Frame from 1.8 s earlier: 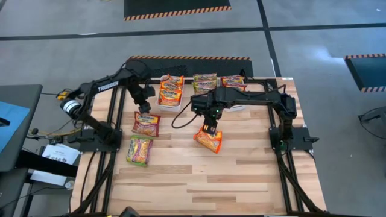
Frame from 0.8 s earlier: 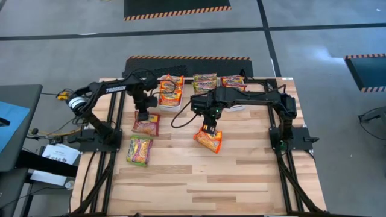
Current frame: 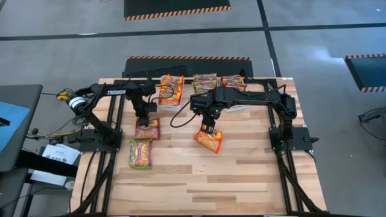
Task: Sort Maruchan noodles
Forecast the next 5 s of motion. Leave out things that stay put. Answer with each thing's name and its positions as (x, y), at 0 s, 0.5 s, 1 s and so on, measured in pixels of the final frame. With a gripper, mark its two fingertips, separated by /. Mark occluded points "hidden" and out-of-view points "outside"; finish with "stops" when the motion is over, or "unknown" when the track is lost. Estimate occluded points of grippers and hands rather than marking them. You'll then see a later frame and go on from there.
dark red noodle packet: (148, 128) (155, 134) (161, 139) (168, 142) (172, 144) (173, 145) (174, 144) (177, 142) (182, 137) (188, 132) (204, 117)
robot's left gripper: (148, 125)/(148, 126) (154, 128)/(154, 128) (163, 133)/(163, 133) (170, 134)/(170, 134) (174, 137)/(174, 137) (175, 137)/(175, 137) (175, 137)/(175, 137) (176, 136)/(176, 136) (179, 131)/(179, 131) (177, 115)/(177, 115) (174, 95)/(174, 95)
robot's right gripper: (207, 124)/(210, 116) (206, 124)/(209, 116) (199, 127)/(203, 120) (189, 137)/(191, 129) (186, 138)/(187, 131) (183, 144)/(184, 137) (182, 146)/(182, 139) (183, 143)/(184, 140) (185, 142)/(185, 141) (192, 137)/(192, 136) (209, 117)/(209, 117)

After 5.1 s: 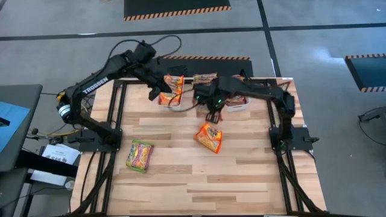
dark red noodle packet: (210, 111) (229, 91) (235, 95) (234, 96) (235, 97) (233, 98) stops
robot's left gripper: (172, 91)/(172, 91) (168, 87)/(168, 87) (166, 84)/(166, 84) (166, 84)/(166, 84) (166, 84)/(166, 84) (166, 83)/(166, 83) (166, 83)/(166, 83) (166, 83)/(166, 83) (166, 84)/(166, 84) stops
robot's right gripper: (214, 110)/(214, 110) (234, 88)/(234, 88) (242, 93)/(242, 93) (245, 89)/(245, 89) (239, 95)/(239, 95) (237, 92)/(237, 92) (238, 99)/(239, 95) (240, 99)/(243, 93) (240, 106)/(244, 101) (241, 107)/(245, 102) (237, 106)/(242, 102)

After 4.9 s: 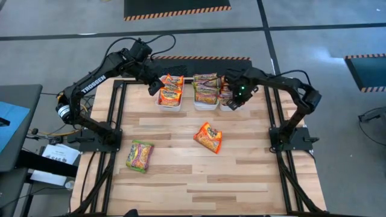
robot's left gripper: (164, 86)/(164, 86) (164, 86)/(164, 86) (164, 86)/(164, 86) (164, 86)/(164, 86) (163, 88)/(163, 88) (152, 113)/(152, 113) (148, 118)/(148, 118) (146, 119)/(146, 119) (146, 119)/(146, 120) (146, 118)/(146, 118) (145, 121)/(145, 123)
robot's right gripper: (237, 106)/(242, 102) (236, 102)/(241, 99) (237, 105)/(242, 102) (241, 104)/(247, 101) (236, 104)/(242, 101) (227, 121)/(232, 117) (223, 138)/(228, 135) (219, 134)/(224, 133) (216, 132)/(221, 131) stops

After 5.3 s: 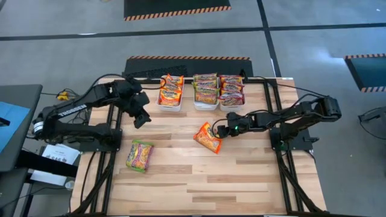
orange noodle packet: (209, 138) (209, 138) (206, 139) (200, 141) (192, 145) (186, 142) (181, 135) (180, 128) stops
robot's left gripper: (150, 117)/(151, 121) (154, 117)/(155, 121) (154, 117)/(155, 121) (154, 117)/(155, 121) (156, 119)/(157, 122) (161, 119)/(161, 123) (168, 115)/(167, 122) (173, 119)/(171, 126) (179, 120)/(177, 126) (180, 122)/(179, 126) (178, 124)/(178, 125)
robot's right gripper: (216, 133)/(221, 133) (216, 133)/(221, 133) (210, 136)/(215, 136) (207, 138)/(207, 138) (195, 144)/(195, 144) (186, 139)/(186, 139) (186, 134)/(186, 134) (184, 125)/(184, 125) (184, 123)/(184, 123) stops

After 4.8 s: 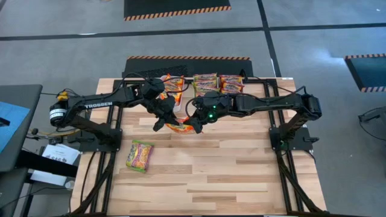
orange noodle packet: (181, 125) (178, 121) (172, 94) (167, 83) (166, 85) (167, 94) (169, 98) (171, 99) (172, 101) stops
robot's left gripper: (179, 123)/(179, 124) (175, 121)/(175, 121) (166, 93)/(166, 93) (161, 78)/(161, 78) (161, 82)/(161, 82) (166, 91)/(166, 91) (170, 95)/(170, 95) (173, 97)/(173, 97) (174, 99)/(174, 100) (172, 97)/(174, 99) (164, 94)/(166, 97)
robot's right gripper: (183, 123)/(184, 122) (185, 118)/(187, 115) (189, 101)/(192, 98) (195, 84)/(198, 82) (198, 79)/(201, 78) (199, 85)/(202, 83) (198, 90)/(201, 88) (198, 91)/(201, 89) (198, 91)/(201, 89) (199, 92)/(201, 89) (202, 95)/(204, 92)

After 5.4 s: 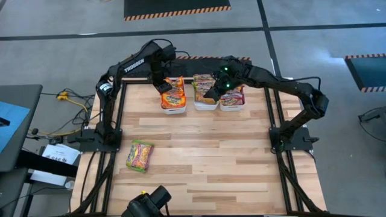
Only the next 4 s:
robot's left gripper: (160, 92)/(162, 94) (157, 88)/(160, 90) (159, 99)/(161, 101) (162, 104)/(164, 107) (163, 107)/(166, 109) (163, 103)/(165, 105) (159, 96)/(161, 98) (148, 117)/(149, 119) (126, 135)/(128, 138)
robot's right gripper: (203, 97)/(205, 94) (204, 98)/(206, 95) (204, 101)/(207, 98) (204, 101)/(207, 98) (204, 101)/(207, 98) (204, 101)/(207, 97) (204, 103)/(207, 99) (201, 116)/(204, 113) (197, 130)/(200, 126)

